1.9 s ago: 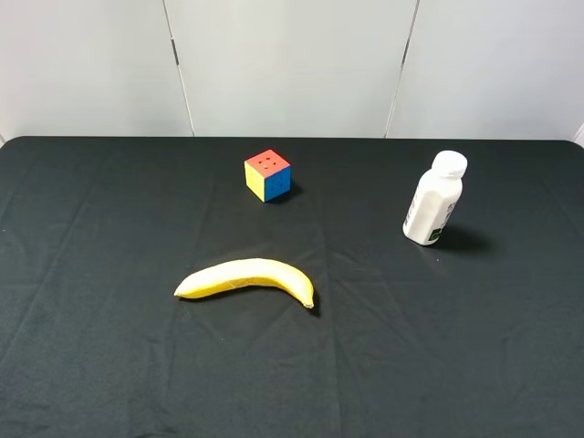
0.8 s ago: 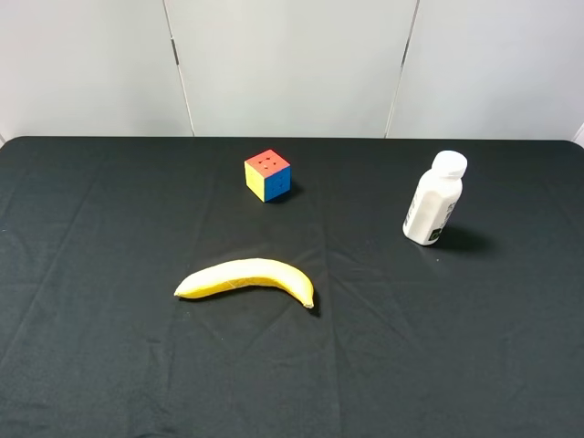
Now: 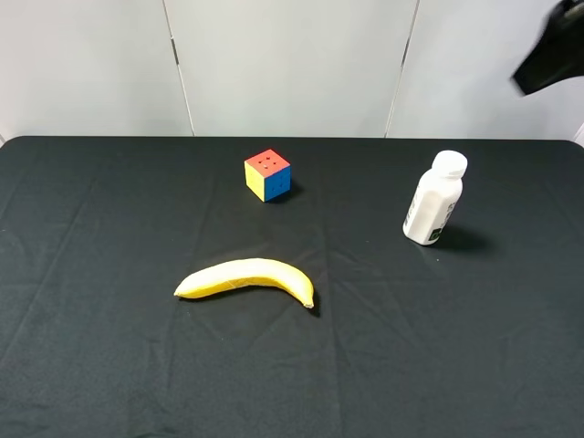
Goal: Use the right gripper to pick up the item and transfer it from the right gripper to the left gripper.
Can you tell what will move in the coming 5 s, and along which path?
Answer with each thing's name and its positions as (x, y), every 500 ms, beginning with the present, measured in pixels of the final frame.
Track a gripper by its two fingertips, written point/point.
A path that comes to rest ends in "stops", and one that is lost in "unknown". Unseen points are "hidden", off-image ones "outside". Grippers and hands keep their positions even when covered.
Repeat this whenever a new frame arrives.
white plastic milk bottle: (434, 199) (434, 199) (434, 199) (434, 199) (434, 199) (436, 197) (438, 195) (446, 184) (453, 161) (439, 141) (384, 150)
right gripper: (518, 87)/(516, 82) (461, 149)/(459, 132) (439, 176)/(442, 153) (428, 193)/(441, 166) (425, 206)/(442, 179) (429, 208)/(441, 186) (432, 205)/(441, 187) (439, 194)/(448, 176) (443, 169)/(453, 152) (427, 147)/(439, 131) (373, 157)/(388, 140)

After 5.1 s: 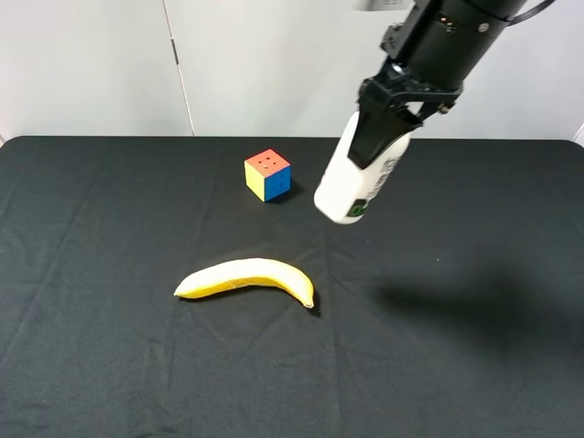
white plastic milk bottle: (367, 156) (311, 175) (292, 177) (284, 159) (296, 135) (295, 118) (292, 116) (285, 115) (283, 109) stops
right gripper: (355, 163)/(371, 146) (299, 181)/(318, 163) (278, 182)/(299, 165) (269, 163)/(292, 150) (282, 136)/(303, 128) (284, 115)/(305, 113) (280, 113)/(302, 111) (274, 109)/(298, 109) (275, 99)/(297, 103) (275, 95)/(297, 101) (261, 83)/(308, 107)
left gripper: outside outside outside outside outside (81, 218)/(28, 143) (192, 218)/(143, 135) (269, 216)/(219, 133) (294, 195)/(243, 114) (287, 169)/(253, 119) (284, 170)/(251, 123)

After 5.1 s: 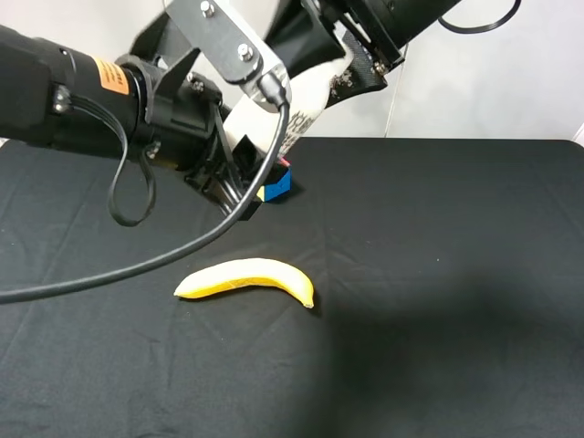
white plastic milk bottle: (282, 106) (284, 108) (284, 108) (284, 108) (284, 108) (284, 108) (284, 108) (284, 108) (284, 108) (283, 107) (266, 98)
right gripper: (258, 80)/(310, 108) (267, 84)/(315, 116) (296, 97)/(349, 100) (412, 67)/(446, 55) (488, 97)/(511, 84) outside outside outside outside outside outside
left gripper: (284, 171)/(251, 123) (284, 175)/(252, 127) (284, 175)/(252, 127) (284, 175)/(252, 127) (284, 175)/(252, 127) (284, 175)/(252, 127) (284, 175)/(252, 127) (284, 175)/(252, 127) (284, 175)/(252, 127) (283, 175)/(251, 126) (270, 167)/(236, 119)

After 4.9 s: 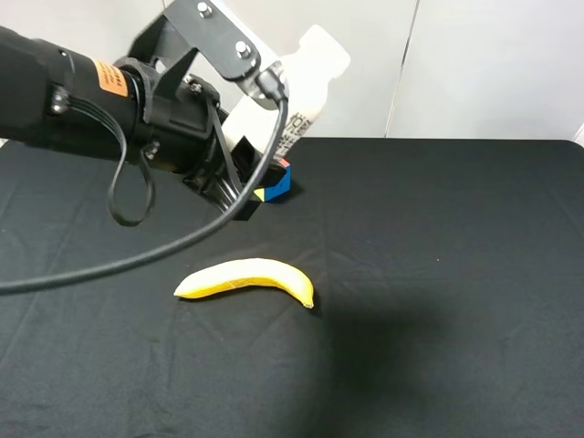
white plastic milk bottle: (280, 105) (169, 72) (76, 100) (34, 178) (39, 208) (59, 236) (65, 243) (68, 253) stops
left gripper: (282, 173)/(249, 125) (184, 137)/(143, 92) (97, 150)/(53, 110) (54, 215)/(13, 178) (58, 237)/(20, 203) (81, 255)/(49, 225) (90, 255)/(53, 224) (99, 250)/(43, 212) (99, 249)/(38, 210) (89, 245)/(30, 206) (39, 233)/(5, 196)

